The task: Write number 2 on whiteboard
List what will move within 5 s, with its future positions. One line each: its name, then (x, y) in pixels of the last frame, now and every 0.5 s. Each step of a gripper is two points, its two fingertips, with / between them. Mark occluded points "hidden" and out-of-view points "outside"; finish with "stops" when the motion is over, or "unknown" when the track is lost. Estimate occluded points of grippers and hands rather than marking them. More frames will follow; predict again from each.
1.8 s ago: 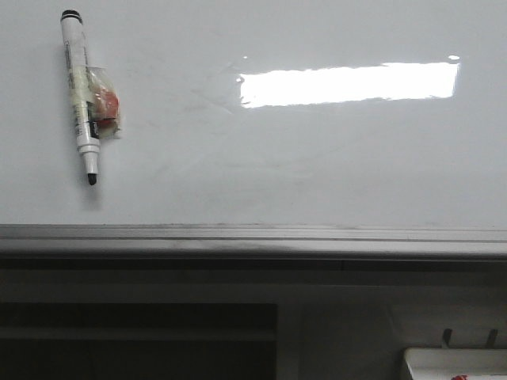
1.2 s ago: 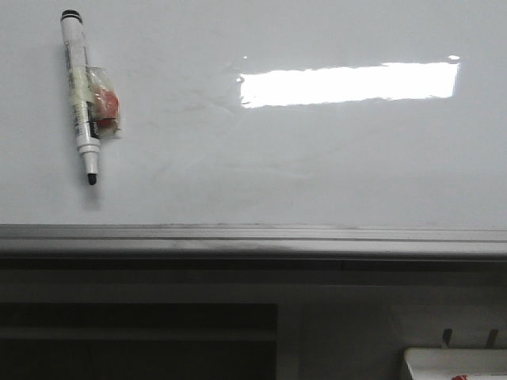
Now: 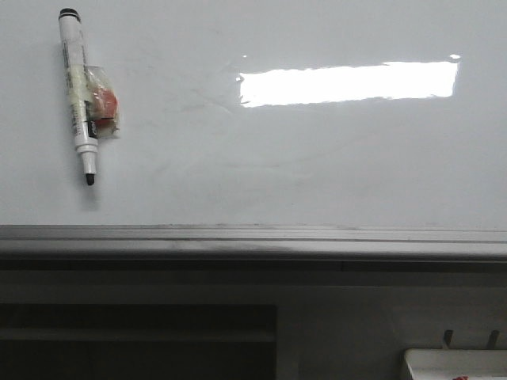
white marker with taped red magnet: (83, 98) (83, 98) (83, 98) (83, 98) (84, 98) (102, 94) (115, 56) (103, 8) (123, 37) (126, 62) (126, 67)
left gripper: outside outside outside outside (107, 132)/(70, 142) (131, 139)/(100, 145) (126, 119)/(105, 118) (109, 81)/(87, 74) (107, 121)/(91, 96) (103, 144)/(90, 110) (102, 148)/(90, 113)
right gripper: outside outside outside outside outside outside outside outside (344, 89)/(355, 73) (157, 32)/(181, 26) (135, 15)/(160, 11)

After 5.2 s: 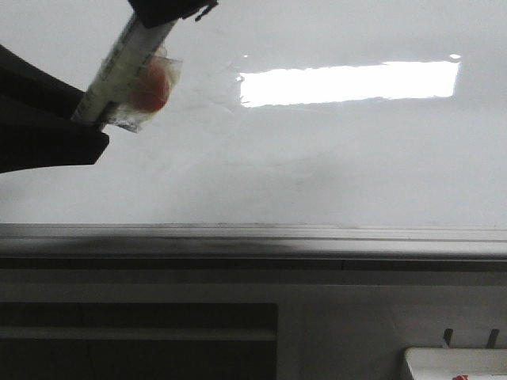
white marker with taped red magnet: (127, 68) (129, 8) (218, 0) (227, 1) (270, 0) (240, 85) (318, 108) (260, 107) (120, 88) (48, 54) (33, 44)
left gripper: (102, 149)/(90, 114) outside outside outside outside outside outside outside (34, 70)/(8, 26) (43, 127)/(21, 60) (30, 136)/(9, 99)
right gripper: (139, 14)/(162, 9) outside outside outside outside (242, 61)/(261, 57) (346, 62)/(363, 58) (281, 55)/(301, 52) (129, 33)/(152, 31) (57, 2)/(79, 0) outside

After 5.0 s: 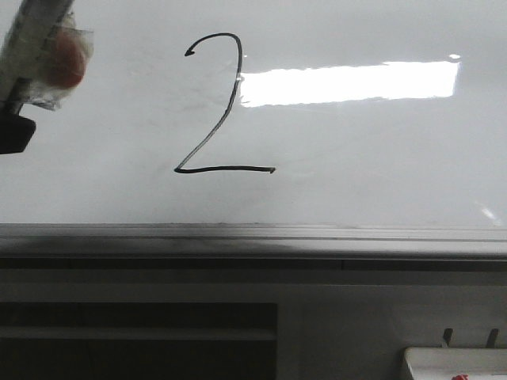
white marker with taped red magnet: (33, 44) (31, 36) (42, 73) (72, 93) (70, 102) (67, 111) stops
left gripper: (30, 136)/(9, 99) (32, 131)/(9, 97) (67, 143)/(45, 140) (96, 152)/(72, 155) (95, 156)/(68, 161) (102, 148)/(60, 165) outside outside outside outside outside

